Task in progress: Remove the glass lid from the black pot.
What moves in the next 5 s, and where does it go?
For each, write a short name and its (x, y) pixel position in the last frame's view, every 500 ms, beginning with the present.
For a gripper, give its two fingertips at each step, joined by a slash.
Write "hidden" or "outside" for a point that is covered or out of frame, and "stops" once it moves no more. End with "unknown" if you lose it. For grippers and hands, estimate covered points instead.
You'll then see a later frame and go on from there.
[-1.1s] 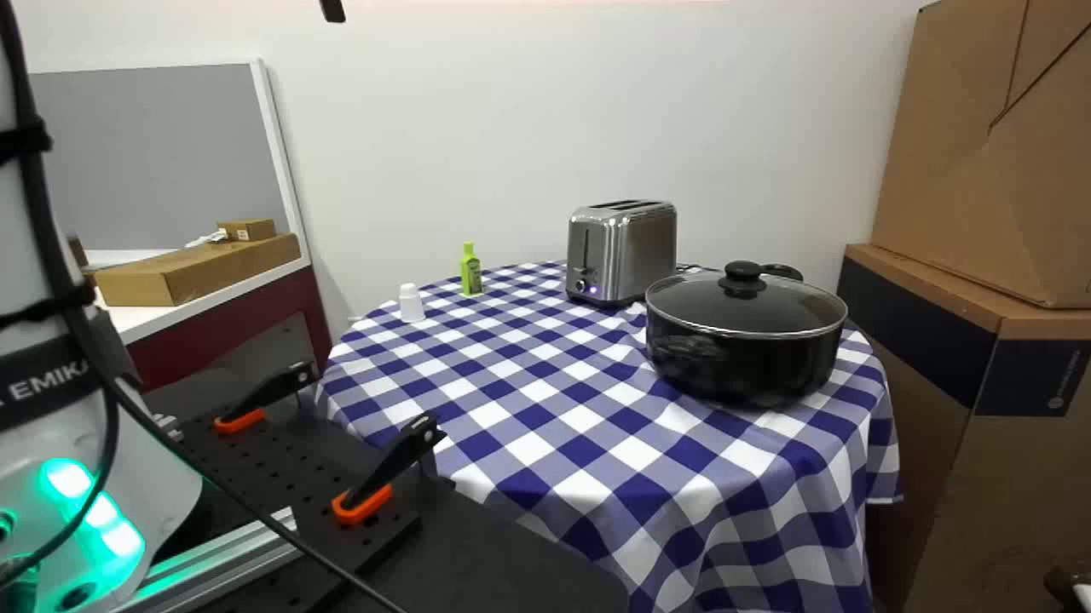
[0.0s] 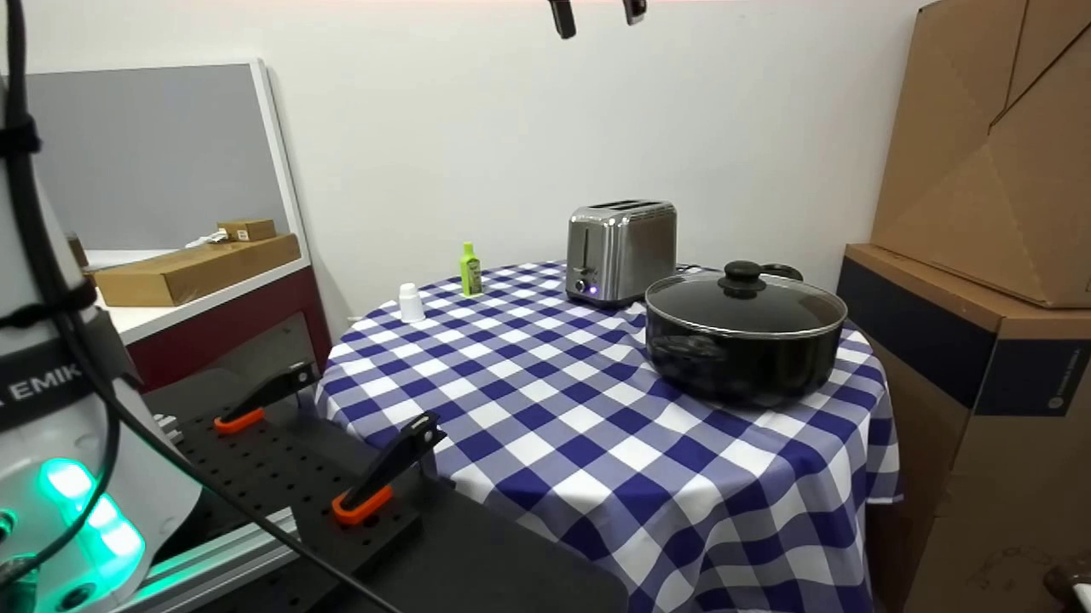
glass lid with black knob: (745, 301) (745, 301) (745, 301) (745, 301) (745, 301) (745, 301) (746, 301) (750, 301) (728, 251) (641, 205) (520, 257)
gripper: (636, 24)/(573, 39) (728, 92)/(663, 96) (765, 161)/(699, 160) (782, 216)/(715, 210) (784, 247)/(719, 239) (787, 258)/(723, 251) (782, 280)/(725, 274) (763, 280)/(730, 277) (751, 225)/(717, 223) (653, 177)/(622, 177) (536, 234)/(508, 233)

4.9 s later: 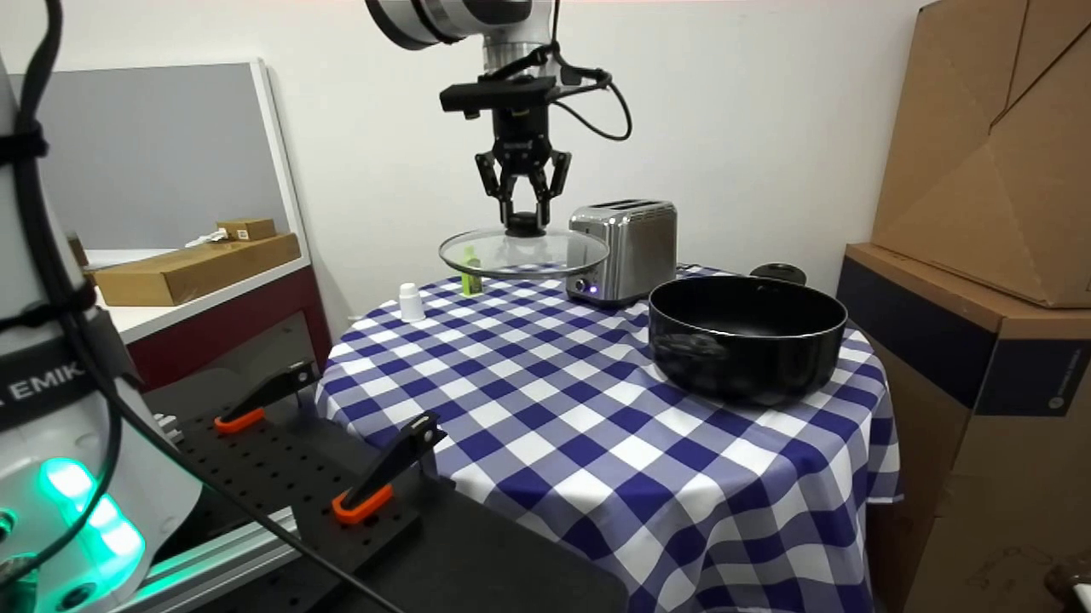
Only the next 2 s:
glass lid with black knob: (523, 250) (517, 298) (533, 345) (536, 363) (535, 364)
gripper: (544, 228)/(515, 227) (532, 281)/(503, 281) (551, 328)/(522, 329) (556, 328)/(515, 329) (560, 264)/(511, 259)

